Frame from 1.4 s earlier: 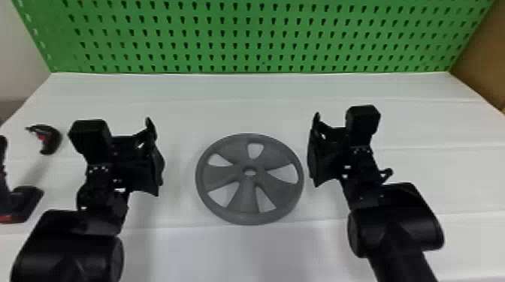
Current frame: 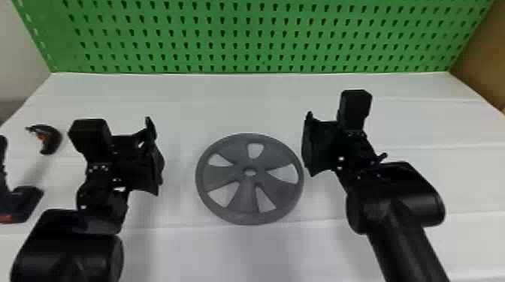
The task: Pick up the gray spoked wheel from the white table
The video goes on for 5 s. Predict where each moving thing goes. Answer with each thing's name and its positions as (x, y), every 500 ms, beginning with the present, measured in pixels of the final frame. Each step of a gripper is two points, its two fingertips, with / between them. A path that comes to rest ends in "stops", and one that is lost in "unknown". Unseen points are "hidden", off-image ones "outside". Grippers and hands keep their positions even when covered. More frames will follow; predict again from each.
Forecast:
robot's left gripper: (105, 122)/(151, 120) (105, 120)/(152, 119) (107, 119)/(154, 118) (109, 116)/(156, 116) (112, 111)/(159, 112) (116, 109)/(162, 111) stops
robot's right gripper: (311, 113)/(337, 112) (319, 101)/(346, 99) (328, 101)/(355, 101) (327, 113)/(352, 114) (327, 130)/(352, 131) (323, 136)/(347, 139) (323, 139)/(348, 141) (317, 148)/(342, 149) (316, 159)/(340, 160) (317, 162)/(341, 162) (312, 167)/(336, 164)

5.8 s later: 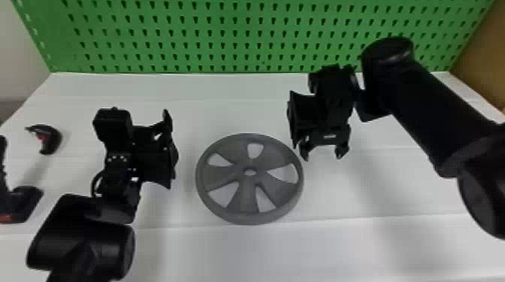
robot's right gripper: (310, 160)/(337, 157) (289, 163)/(316, 164) (289, 162)/(316, 164) (292, 164)/(319, 168) (288, 165)/(313, 169) (291, 170)/(315, 173) (291, 169)/(316, 170) (282, 173)/(306, 176) (288, 171)/(311, 173) (290, 174)/(313, 175) (290, 176)/(306, 177)

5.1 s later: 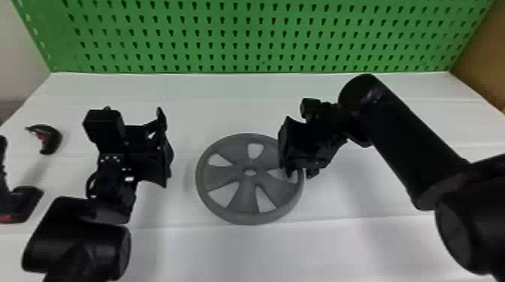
gray spoked wheel: (249, 177) (252, 180) (252, 178) (264, 170) (272, 147) (278, 115) (284, 83) (286, 85) (285, 91) (281, 102) (279, 104)
robot's left gripper: (116, 109)/(162, 111) (115, 109)/(162, 111) (115, 109)/(161, 111) (113, 110)/(160, 111) (112, 111)/(159, 112) (108, 112)/(155, 113) (106, 113)/(153, 113) (103, 113)/(151, 113) (103, 113)/(151, 112) (103, 115)/(150, 115) (102, 118)/(149, 116)
robot's right gripper: (290, 176)/(305, 176) (299, 175)/(302, 174) (299, 178)/(302, 178) (308, 168)/(312, 168) (327, 152)/(330, 152) (336, 112)/(339, 113) (329, 95)/(332, 96) (338, 89)/(341, 90) (335, 100)/(338, 100) (332, 105)/(336, 106) (330, 105)/(334, 105)

